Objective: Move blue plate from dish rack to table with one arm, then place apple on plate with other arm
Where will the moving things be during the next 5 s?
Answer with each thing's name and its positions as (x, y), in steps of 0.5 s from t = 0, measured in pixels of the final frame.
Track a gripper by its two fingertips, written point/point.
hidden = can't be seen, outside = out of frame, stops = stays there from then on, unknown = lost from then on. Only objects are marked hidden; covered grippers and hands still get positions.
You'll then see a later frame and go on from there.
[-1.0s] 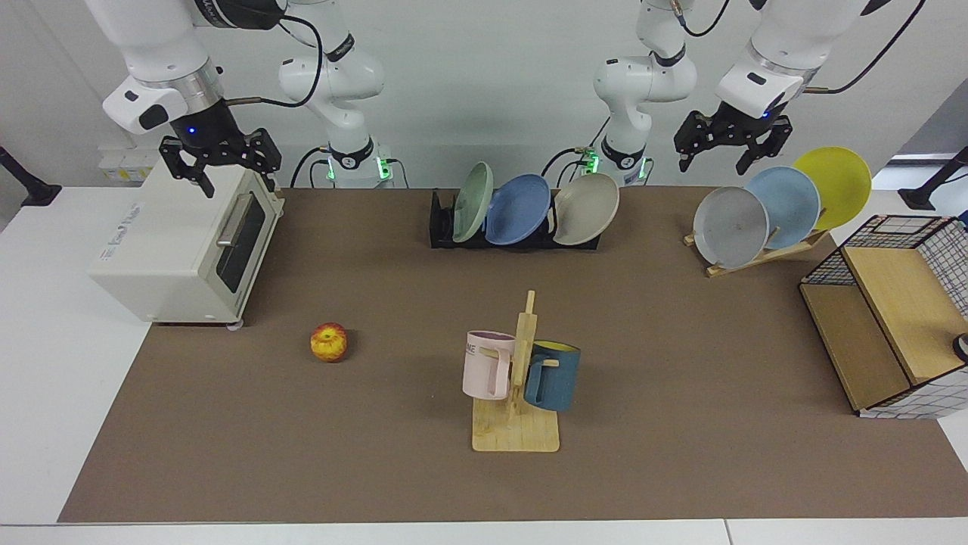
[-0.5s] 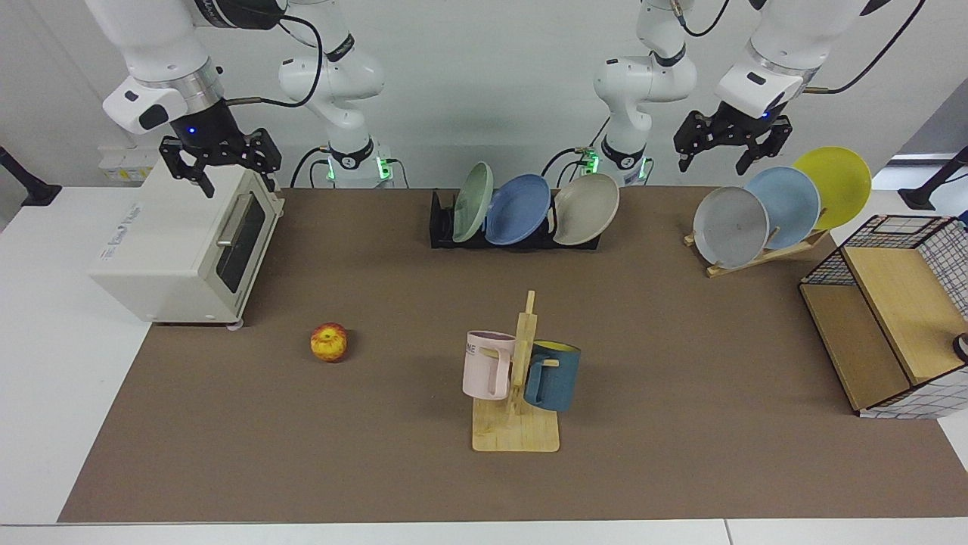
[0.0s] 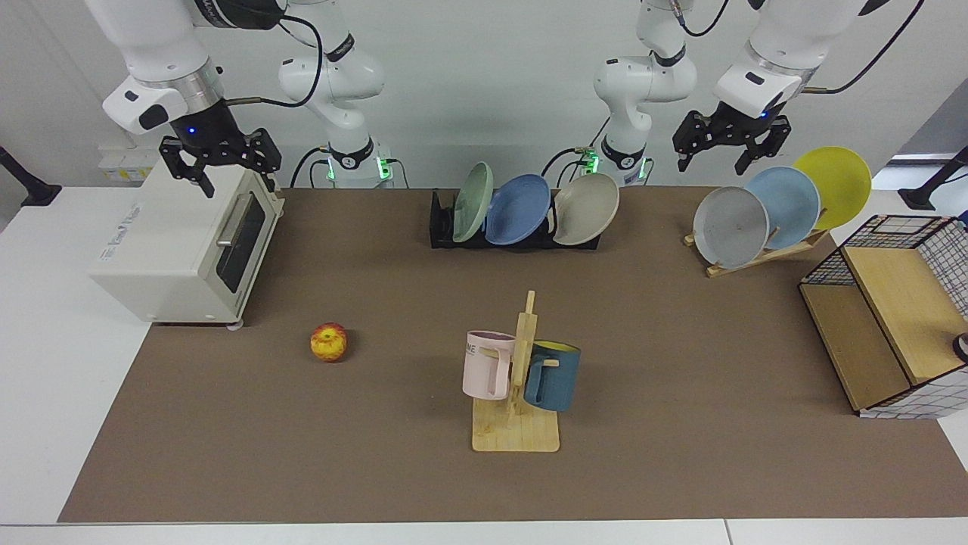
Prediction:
blue plate: (517, 209) (517, 209) (517, 209) (517, 209) (517, 209) (517, 209) (513, 208) (531, 215) (542, 229) (536, 272) (513, 295)
robot's left gripper: (683, 169)/(736, 172) (680, 169)/(734, 172) (667, 169)/(719, 173) (591, 191)/(637, 197) (538, 199)/(577, 208) (526, 206)/(555, 212) (531, 206)/(537, 207) (553, 211)/(559, 211) (581, 239)/(587, 240) (567, 291)/(571, 292) (543, 302)/(547, 303)
robot's right gripper: (215, 196)/(271, 190) (215, 196)/(271, 190) (215, 196)/(271, 190) (215, 196)/(271, 190) (215, 196)/(271, 190) (215, 196)/(271, 190) (215, 196)/(271, 190) (215, 196)/(271, 190) (201, 225)/(256, 222) (258, 295)/(307, 289) (297, 320)/(342, 312)

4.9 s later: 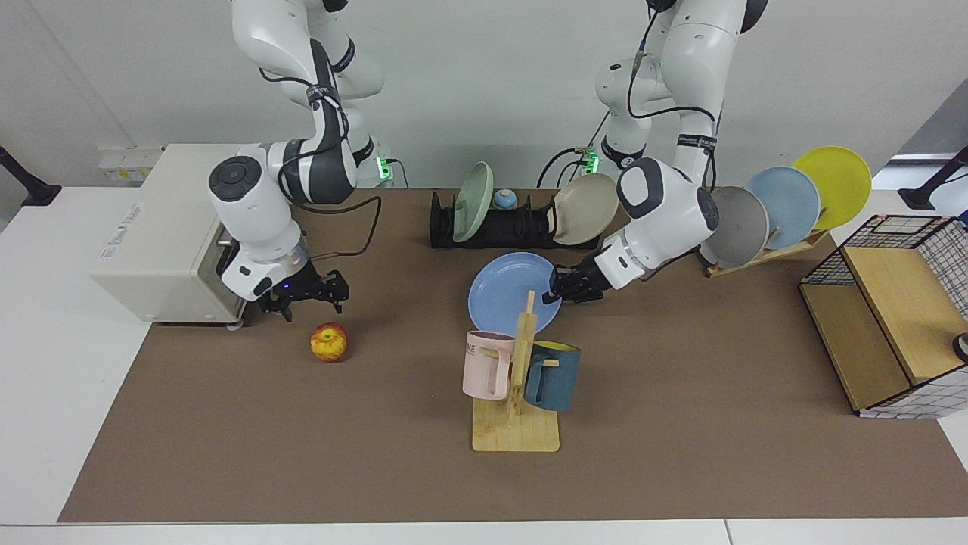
blue plate: (514, 295) (505, 295) (491, 300) (478, 304) stops
red-yellow apple: (328, 342) (328, 342) (328, 342) (325, 345) (325, 349) (381, 311) (445, 293) (478, 287) (472, 292) stops
robot's left gripper: (544, 302)/(549, 304) (533, 303)/(537, 306) (518, 308)/(522, 311) (513, 305)/(528, 314) (536, 296)/(563, 305) (574, 231)/(611, 238) (613, 209)/(663, 213) (643, 202)/(694, 204) (676, 198)/(728, 201) (689, 188)/(741, 190) (701, 188)/(752, 189)
robot's right gripper: (292, 319)/(338, 312) (304, 337)/(347, 329) (305, 346)/(348, 338) (306, 352)/(348, 344) (313, 357)/(346, 351) (373, 315)/(408, 311) (448, 287)/(480, 286) (464, 294)/(494, 295) (460, 295)/(489, 296) (451, 297)/(491, 298) (364, 296)/(409, 296)

